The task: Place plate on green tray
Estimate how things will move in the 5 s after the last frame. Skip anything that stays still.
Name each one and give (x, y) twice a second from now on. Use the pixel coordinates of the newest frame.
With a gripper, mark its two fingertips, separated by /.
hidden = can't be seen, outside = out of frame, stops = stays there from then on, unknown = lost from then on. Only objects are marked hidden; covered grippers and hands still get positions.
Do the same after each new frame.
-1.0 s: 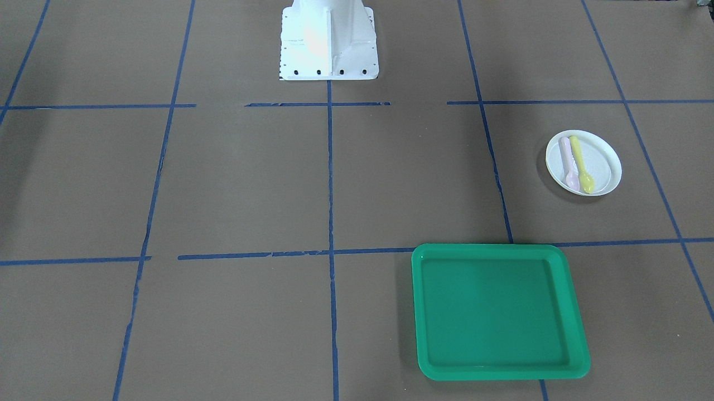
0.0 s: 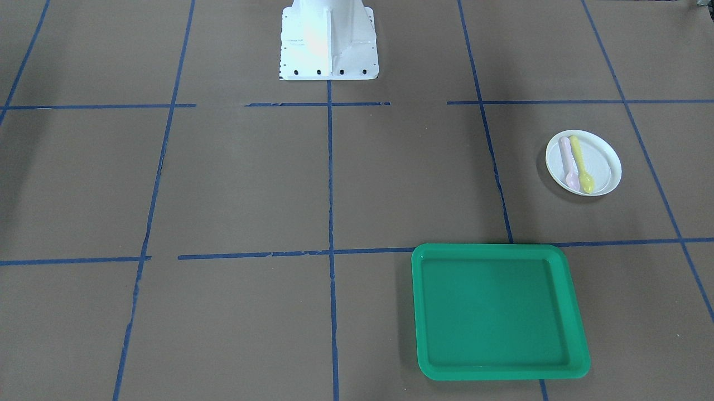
white round plate: (583, 163) (583, 163) (583, 163) (583, 163) (583, 163) (581, 163) (574, 163) (567, 165) (565, 195) (556, 229) (537, 267)
yellow plastic spoon: (581, 165) (581, 165) (581, 165) (581, 165) (581, 165) (579, 165) (572, 166) (564, 169) (562, 198) (554, 231) (535, 269)
pink plastic spoon: (569, 163) (569, 163) (569, 163) (569, 163) (569, 163) (567, 163) (559, 165) (552, 168) (549, 200) (540, 235) (522, 275)
robot's left gripper: outside outside/(681, 137) (675, 148)/(644, 150) (643, 153)/(617, 155) (629, 156)/(606, 157) (620, 157)/(603, 158) (610, 158)/(610, 158) (600, 155)/(599, 155) (595, 163)/(594, 163) (592, 222)/(592, 222) (587, 283)/(587, 284)

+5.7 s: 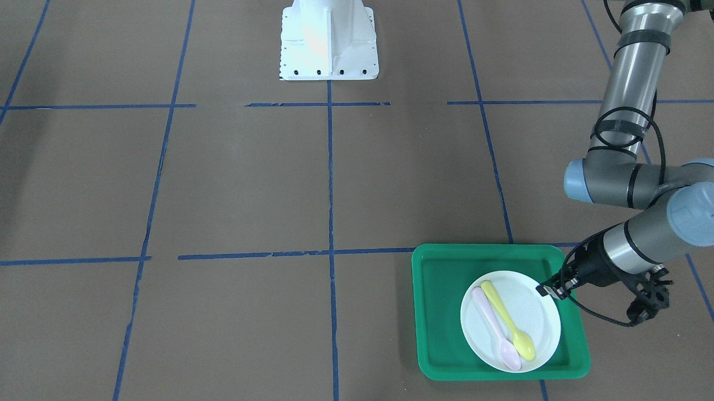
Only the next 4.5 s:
white round plate: (510, 321) (500, 313) (493, 309) stops
yellow plastic spoon: (509, 322) (499, 314) (493, 309) stops
pink plastic spoon: (495, 331) (487, 322) (481, 316) stops
robot's left gripper: (542, 290)/(541, 291) (527, 279)/(526, 280) (590, 263)/(575, 279) (699, 240)/(678, 249) outside outside outside outside outside outside

